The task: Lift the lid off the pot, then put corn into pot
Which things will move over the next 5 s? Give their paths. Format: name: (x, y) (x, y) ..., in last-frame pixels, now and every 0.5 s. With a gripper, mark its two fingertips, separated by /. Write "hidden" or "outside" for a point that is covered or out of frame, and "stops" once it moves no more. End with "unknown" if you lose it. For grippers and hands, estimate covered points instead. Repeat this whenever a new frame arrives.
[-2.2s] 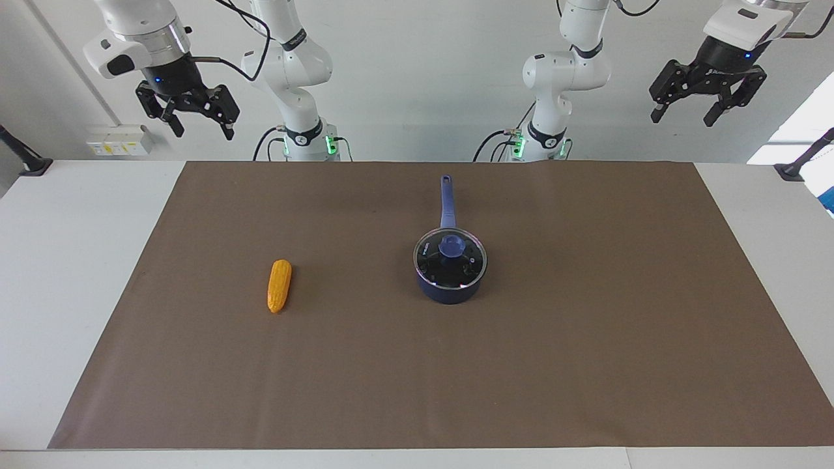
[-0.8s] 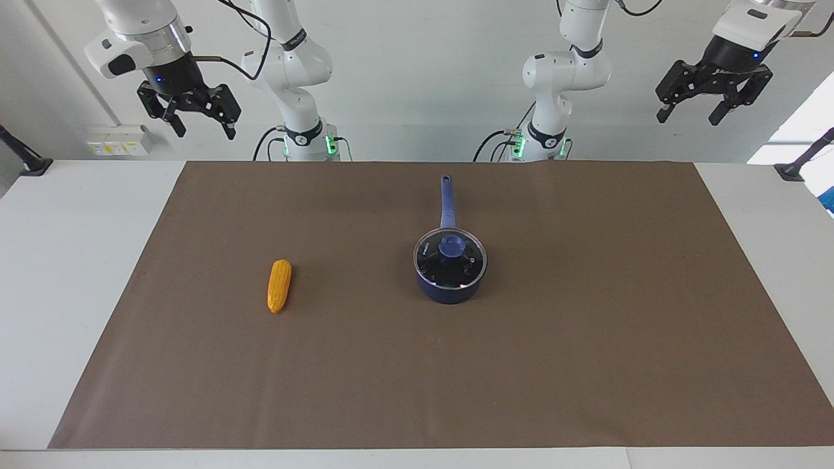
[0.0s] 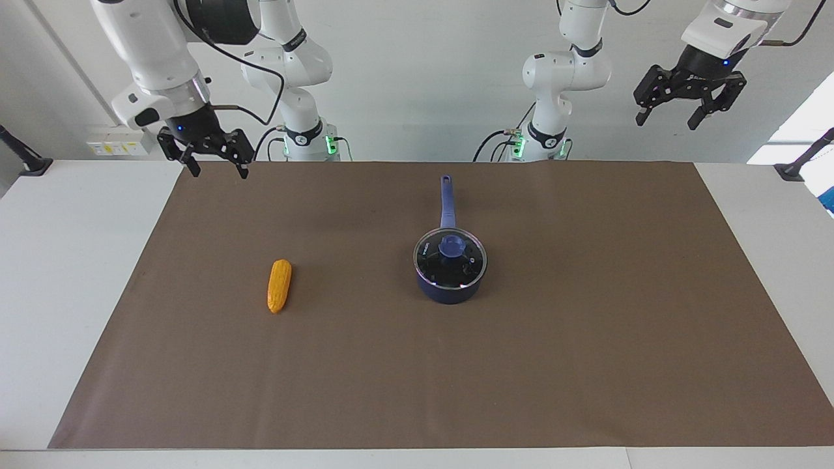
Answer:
yellow corn cob: (279, 285) (279, 285) (279, 285) (279, 285) (279, 284) (280, 282) (274, 272) (274, 272) (271, 268) (276, 256) (304, 252)
glass lid with blue knob: (450, 257) (450, 257) (450, 257) (450, 257) (450, 257) (450, 257) (450, 257) (452, 257) (454, 256) (463, 251) (512, 247)
robot's left gripper: (644, 122)/(693, 125) (597, 143)/(645, 148) (521, 166)/(565, 170) (465, 192)/(506, 196) (434, 228)/(473, 229) (433, 245)/(471, 247) (433, 251)/(470, 252) (443, 256)/(465, 257) (444, 257)/(465, 257) (453, 252)/(472, 252) (503, 247)/(523, 247)
robot's right gripper: (198, 172)/(243, 174) (229, 258)/(271, 259) (250, 286)/(289, 286) (256, 291)/(293, 291) (271, 291)/(291, 291) (274, 286)/(289, 286) (267, 275)/(284, 275) (268, 275)/(284, 275) (265, 271)/(282, 270) (269, 260)/(286, 259) (298, 255)/(315, 255)

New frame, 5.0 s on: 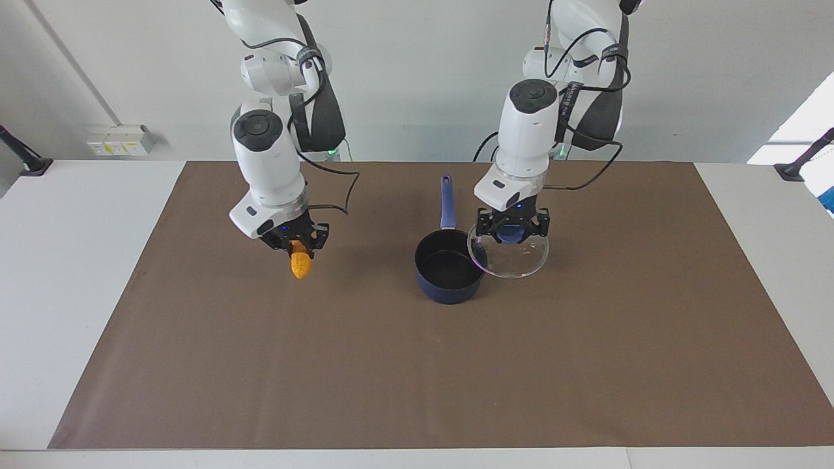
yellow corn cob: (300, 253) (377, 234) (433, 238) (447, 253) (449, 258) (449, 261) (448, 263) stops
glass lid with blue knob: (508, 246) (564, 264) (617, 270) (627, 274) (621, 280) (617, 281) stops
robot's left gripper: (500, 246)/(519, 246) (556, 264)/(575, 265) (611, 272)/(629, 275) (621, 275)/(639, 279) (616, 282)/(633, 285) (612, 282)/(628, 285) (607, 280)/(624, 283) (603, 271)/(639, 278) (628, 215)/(671, 222) (652, 156)/(702, 162) (653, 150)/(703, 156)
robot's right gripper: (295, 256)/(312, 256) (372, 237)/(388, 236) (429, 239)/(445, 239) (442, 257)/(458, 257) (444, 262)/(459, 262) (443, 265)/(458, 265) (442, 265)/(457, 266) (442, 267)/(457, 267) (440, 267)/(455, 268) (435, 266)/(460, 267) (434, 252)/(467, 252)

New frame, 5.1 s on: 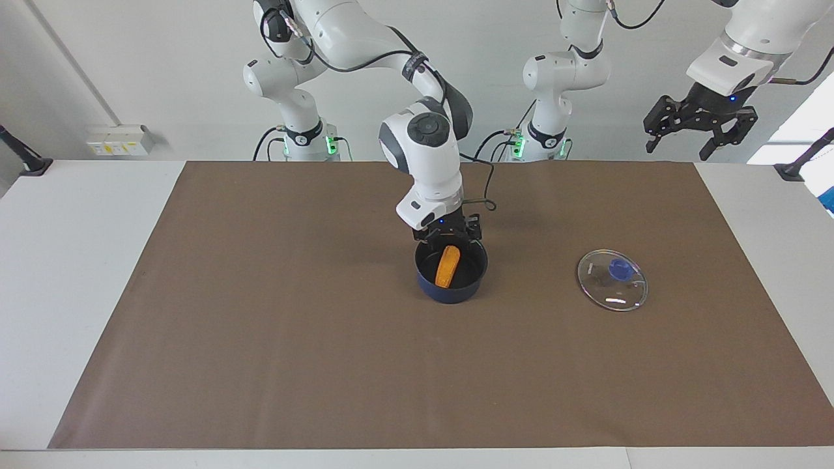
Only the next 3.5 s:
robot's left gripper: (653, 150)/(703, 156) (645, 144)/(696, 152) (644, 138)/(695, 145) (645, 136)/(696, 141) stops
robot's right gripper: (433, 249)/(467, 249) (394, 235)/(434, 237) (317, 214)/(360, 215) (241, 181)/(286, 181) (207, 158)/(252, 158) (192, 160)/(239, 159) (180, 149)/(229, 148) (181, 148)/(230, 148)

